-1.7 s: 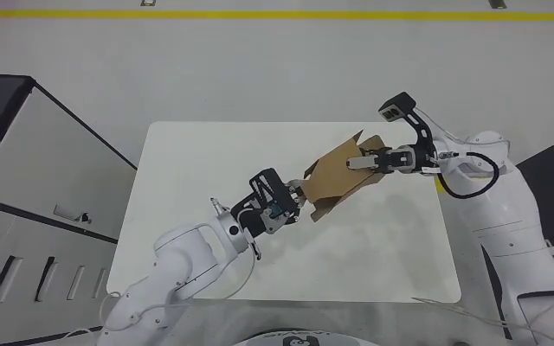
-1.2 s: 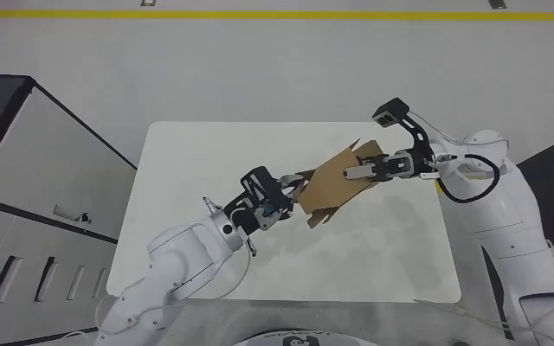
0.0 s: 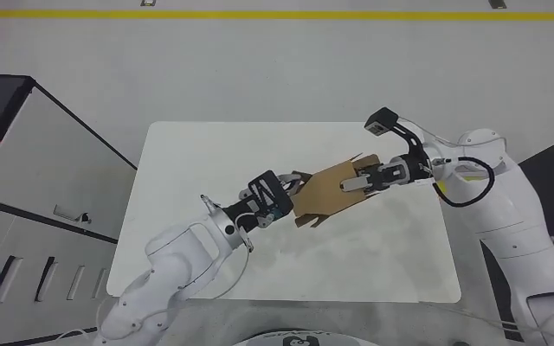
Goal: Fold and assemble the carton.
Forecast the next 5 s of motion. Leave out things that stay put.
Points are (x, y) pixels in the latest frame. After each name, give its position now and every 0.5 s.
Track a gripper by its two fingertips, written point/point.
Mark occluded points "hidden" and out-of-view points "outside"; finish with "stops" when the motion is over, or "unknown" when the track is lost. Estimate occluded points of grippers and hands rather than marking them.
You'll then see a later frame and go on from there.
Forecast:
brown cardboard carton: (335, 190) (335, 191) (338, 199) (342, 189) (342, 186) (339, 189) (337, 193) (335, 198) (335, 204) (341, 193) (343, 185)
left gripper: (300, 176)/(301, 178) (296, 174)/(297, 176) (291, 171)/(292, 174) (298, 179)/(299, 181) (299, 182)/(300, 183) (298, 180)/(299, 182) (297, 178)/(297, 180) (295, 176)/(296, 179) (301, 181)/(302, 184) (295, 177)/(296, 179) (277, 171)/(278, 172)
right gripper: (340, 186)/(342, 189) (341, 187)/(343, 189) (342, 190)/(344, 193) (346, 180)/(347, 184) (346, 179)/(348, 182) (345, 183)/(347, 186) (345, 189)/(347, 192) (345, 195)/(346, 198) (342, 202)/(344, 204) (347, 189)/(348, 192) (349, 181)/(351, 184)

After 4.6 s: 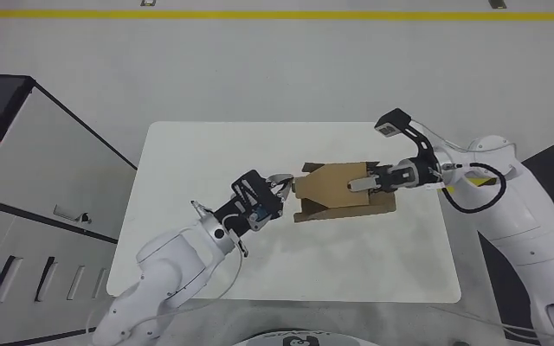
brown cardboard carton: (342, 190) (343, 183) (343, 181) (343, 183) (346, 185) (350, 180) (355, 172) (368, 163) (367, 163) (357, 171) (350, 175)
left gripper: (293, 176)/(293, 177) (273, 170)/(274, 171) (290, 181)/(292, 184) (303, 184)/(304, 187) (307, 182)/(308, 185) (304, 180)/(305, 183) (296, 178)/(297, 180) (282, 167)/(283, 169) (281, 166)/(282, 169) (275, 158)/(276, 160) (278, 165)/(279, 167)
right gripper: (348, 186)/(350, 189) (350, 180)/(351, 183) (353, 178)/(355, 181) (354, 183)/(355, 185) (355, 182)/(357, 185) (362, 175)/(364, 179) (373, 166)/(374, 170) (392, 156)/(393, 159) (390, 156)/(391, 159) (378, 164)/(379, 167) (370, 167)/(371, 171)

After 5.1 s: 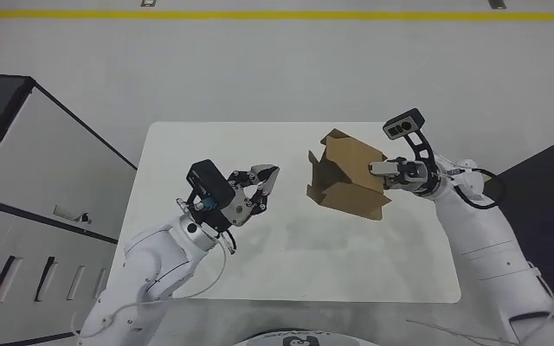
brown cardboard carton: (349, 176) (343, 176) (343, 180) (342, 182) (340, 187) (342, 188) (343, 192) (341, 195) (340, 197) (338, 199) (345, 193)
left gripper: (279, 167)/(280, 169) (301, 189)/(302, 191) (307, 187)/(308, 189) (309, 186)/(310, 188) (314, 195)/(315, 198) (313, 193)/(314, 196) (313, 194)/(314, 197) (316, 199)/(317, 202) (318, 202)/(319, 204) (319, 205)/(320, 208) (313, 193)/(314, 195)
right gripper: (369, 168)/(370, 171) (362, 167)/(363, 170) (359, 172)/(360, 176) (357, 176)/(358, 180) (353, 182)/(355, 185) (356, 183)/(358, 187) (357, 186)/(359, 189) (355, 190)/(357, 193) (355, 192)/(357, 195) (354, 194)/(356, 197) (361, 188)/(362, 191)

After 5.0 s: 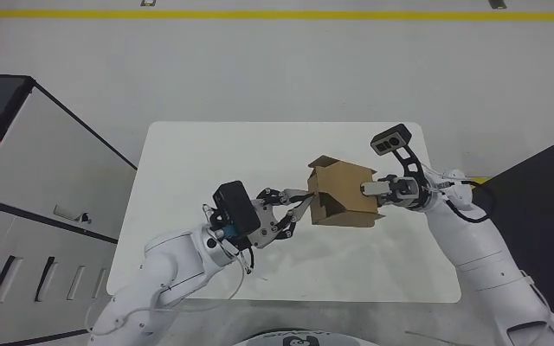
brown cardboard carton: (345, 193) (349, 190) (351, 195) (352, 200) (351, 202) (356, 194) (362, 187) (368, 180) (362, 183) (358, 192) (358, 192)
left gripper: (313, 193)/(314, 195) (312, 191)/(313, 194) (321, 200)/(322, 203) (326, 206)/(327, 209) (327, 209)/(328, 212) (320, 198)/(321, 201) (313, 187)/(314, 190) (306, 176)/(307, 179) (325, 191)/(325, 193) (336, 197)/(337, 200) (339, 200)/(340, 203)
right gripper: (361, 188)/(362, 191) (367, 185)/(369, 189) (368, 189)/(370, 193) (367, 192)/(369, 196) (367, 195)/(369, 198) (375, 188)/(376, 191) (384, 181)/(383, 185) (392, 174)/(390, 178) (388, 177)/(387, 182) (382, 184)/(382, 189) (383, 185)/(382, 189)

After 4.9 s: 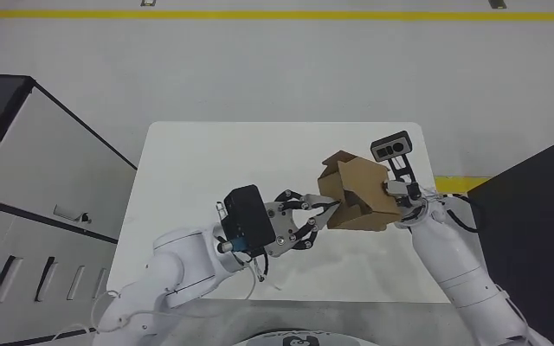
brown cardboard carton: (358, 193) (358, 190) (359, 185) (356, 180) (351, 181) (351, 186) (351, 188) (351, 185) (351, 182) (350, 187) (349, 191)
left gripper: (339, 201)/(340, 203) (339, 197)/(340, 200) (335, 188)/(336, 190) (338, 192)/(338, 194) (341, 193)/(342, 196) (338, 190)/(339, 193) (342, 195)/(343, 198) (341, 195)/(342, 197) (340, 194)/(340, 197) (347, 202)/(347, 204) (350, 205)/(350, 208)
right gripper: (383, 185)/(383, 189) (383, 184)/(382, 189) (383, 181)/(382, 185) (376, 174)/(376, 178) (368, 175)/(369, 180) (370, 182)/(371, 186) (370, 182)/(371, 186) (370, 179)/(370, 183) (370, 175)/(370, 180) (370, 182)/(371, 186) (370, 185)/(371, 189)

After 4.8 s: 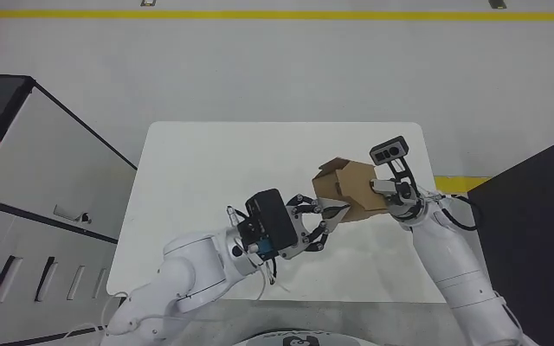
brown cardboard carton: (350, 190) (349, 193) (350, 194) (354, 195) (348, 204) (348, 204) (352, 203) stops
left gripper: (350, 204)/(351, 207) (350, 206)/(350, 209) (348, 205)/(348, 207) (321, 166)/(322, 169) (320, 159)/(321, 161) (329, 168)/(330, 171) (336, 176)/(337, 179) (339, 180)/(340, 182) (341, 183)/(342, 185) (344, 186)/(345, 189) (343, 180)/(344, 183)

